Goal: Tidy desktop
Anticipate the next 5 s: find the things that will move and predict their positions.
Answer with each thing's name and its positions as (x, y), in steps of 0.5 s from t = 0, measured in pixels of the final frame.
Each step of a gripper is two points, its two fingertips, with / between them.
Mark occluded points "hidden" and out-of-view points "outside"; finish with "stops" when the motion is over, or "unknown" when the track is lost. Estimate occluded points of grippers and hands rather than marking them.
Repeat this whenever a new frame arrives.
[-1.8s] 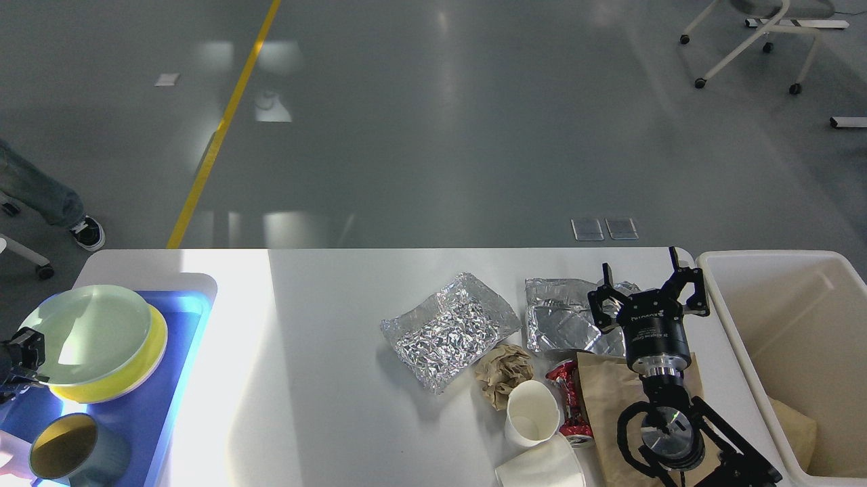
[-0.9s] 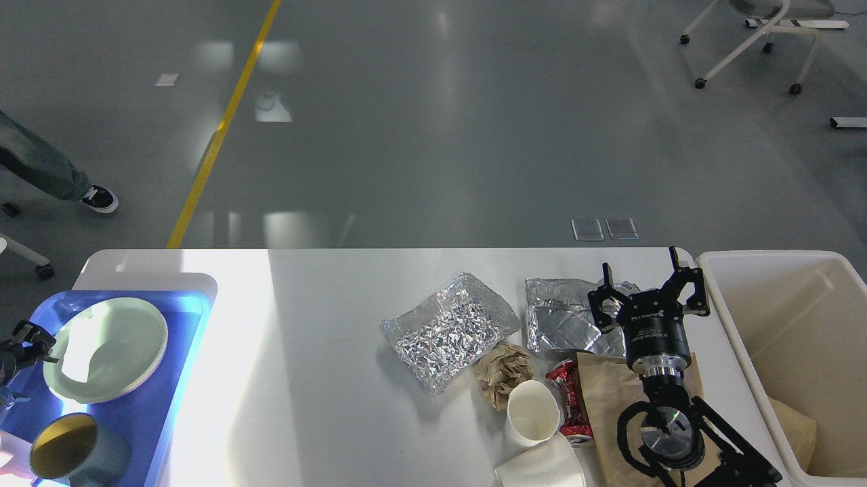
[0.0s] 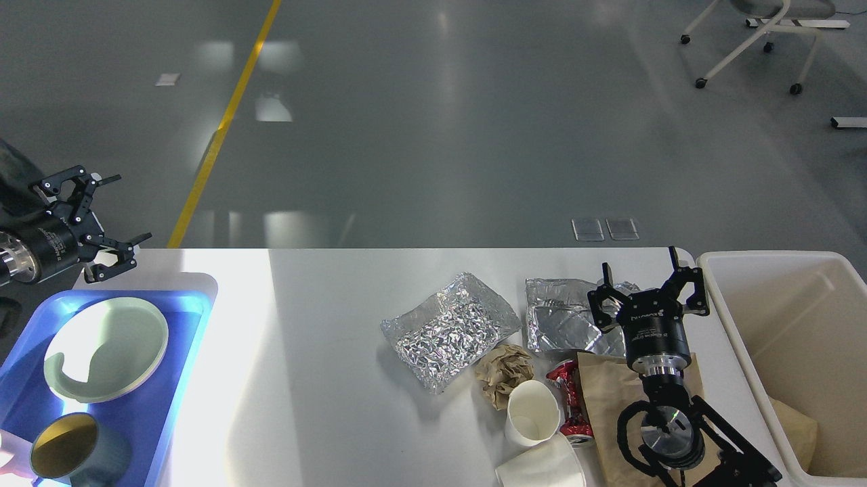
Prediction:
robot's left gripper: (121, 180)/(150, 232) (157, 187)/(211, 216) (168, 255)/(224, 279) (161, 237)/(219, 261) (156, 234)/(215, 256) (142, 225)/(204, 246) (186, 237)/(245, 255) (201, 237)/(256, 261) (153, 218)/(213, 240) (149, 216)/(211, 237) (167, 220)/(224, 244)

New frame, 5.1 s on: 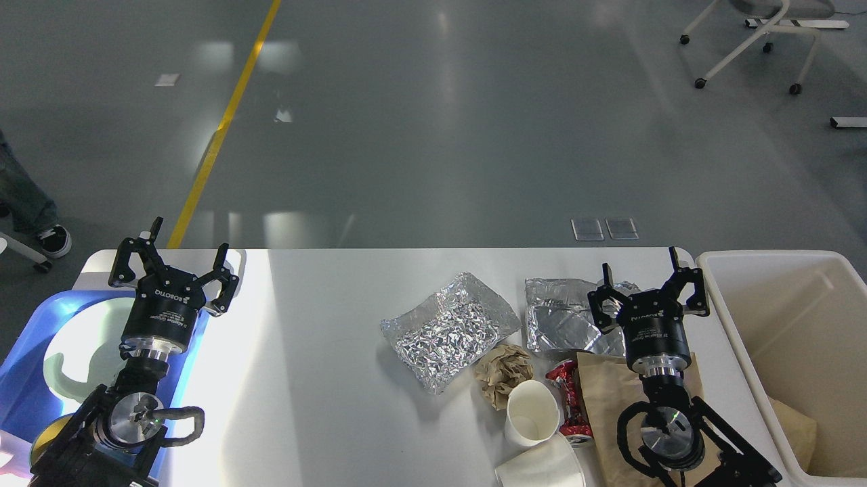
robot's right gripper: (667, 245)/(607, 261) (666, 245)/(607, 261) (687, 231)/(625, 247) (709, 231)/(644, 244) (708, 231)/(645, 244) (697, 231)/(635, 245) (682, 214)/(622, 234) (628, 163)/(605, 215) (611, 177)/(642, 215) (593, 236)/(657, 249) (644, 279)/(722, 275)

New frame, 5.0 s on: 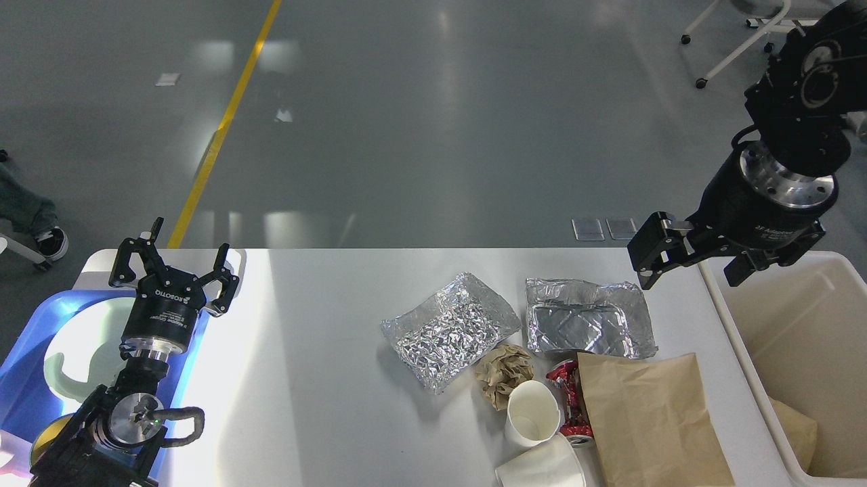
brown paper bag: (652, 422) (652, 422) (652, 422) (651, 424) (650, 427) (662, 430) (685, 421) (712, 407) (746, 360) (779, 305) (819, 325)
robot's right gripper: (644, 279)/(721, 276) (687, 345)/(756, 337) (694, 399)/(754, 401) (670, 415)/(720, 415) (657, 418)/(683, 417) (676, 428)/(676, 428) (684, 431)/(684, 431) (734, 401)/(734, 401) (769, 342)/(769, 342) (796, 303)/(796, 303) outside

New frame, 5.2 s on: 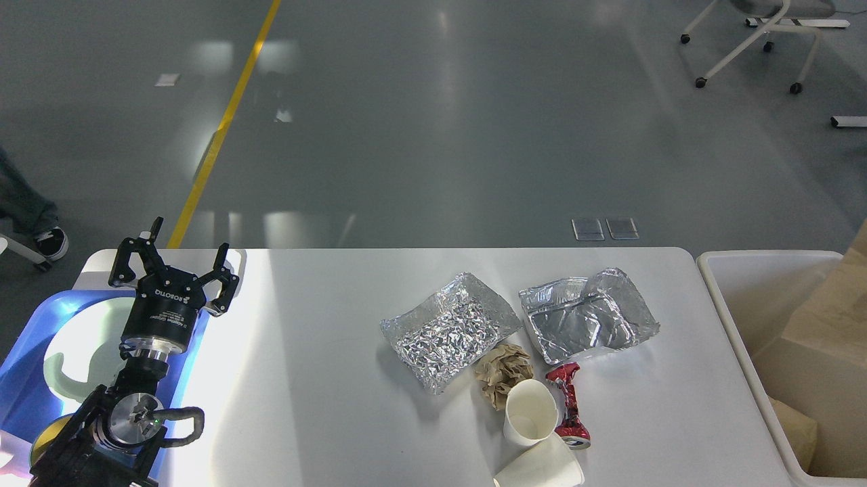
brown paper bag: (833, 338) (822, 372) (817, 380) (813, 383) (805, 417) stops
robot's right gripper: outside outside (843, 400)/(843, 400) (811, 381)/(863, 422) (807, 363)/(859, 402) (769, 293)/(833, 309) (674, 265)/(740, 269) (623, 292)/(693, 285) (619, 292)/(688, 284) (640, 265)/(696, 261) (608, 291)/(650, 282)

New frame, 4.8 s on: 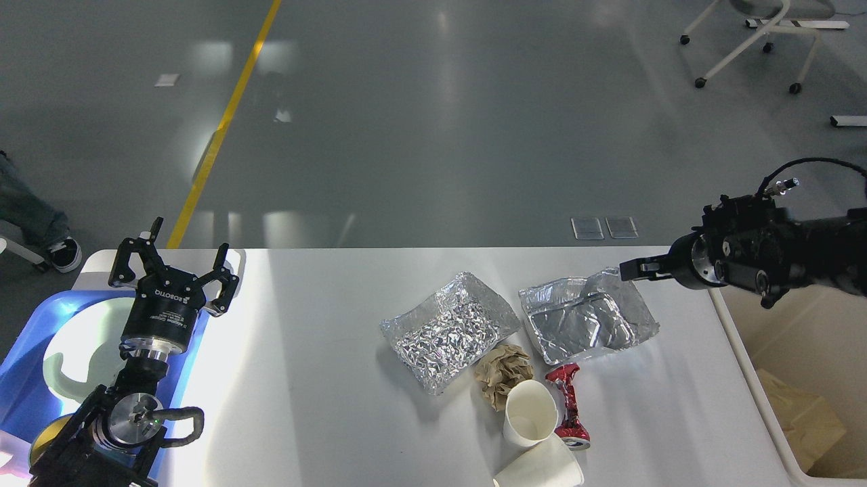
robot's right gripper: (627, 273)/(673, 269) (616, 290)/(657, 279) (619, 300)/(661, 292) (624, 279)/(675, 291) (629, 262)/(694, 277) (676, 279)/(745, 284) (609, 250)/(652, 298) (622, 273)/(637, 328) (596, 312)/(610, 362) (590, 322)/(601, 362) (596, 346)/(597, 348)

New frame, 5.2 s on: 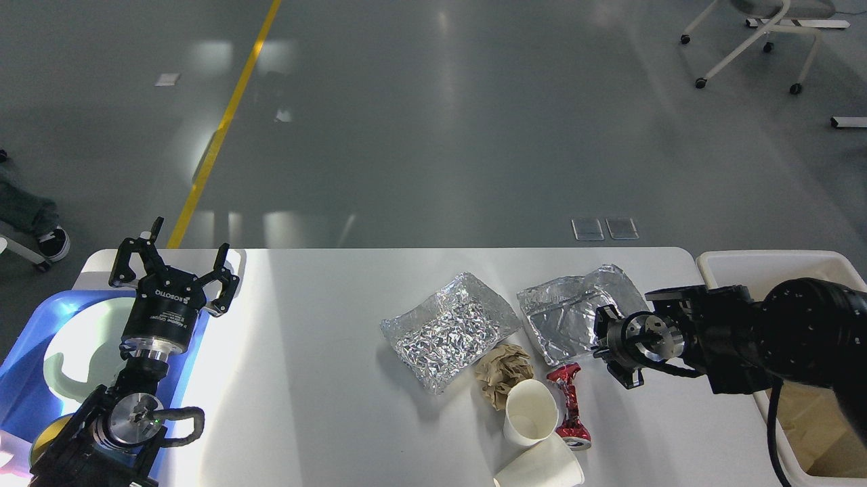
smooth foil tray: (585, 314) (591, 315) (617, 288) (632, 282) (656, 304) (757, 290) (812, 311) (828, 336) (816, 362) (802, 377) (780, 368)
robot's right gripper: (597, 346)/(598, 348) (604, 349)/(604, 349) (638, 322)/(638, 322) (674, 303)/(674, 303) (693, 309)/(693, 309) (799, 309)/(799, 309) (865, 343)/(865, 343) outside (848, 398)/(848, 398) (824, 383)/outside (825, 353)/outside

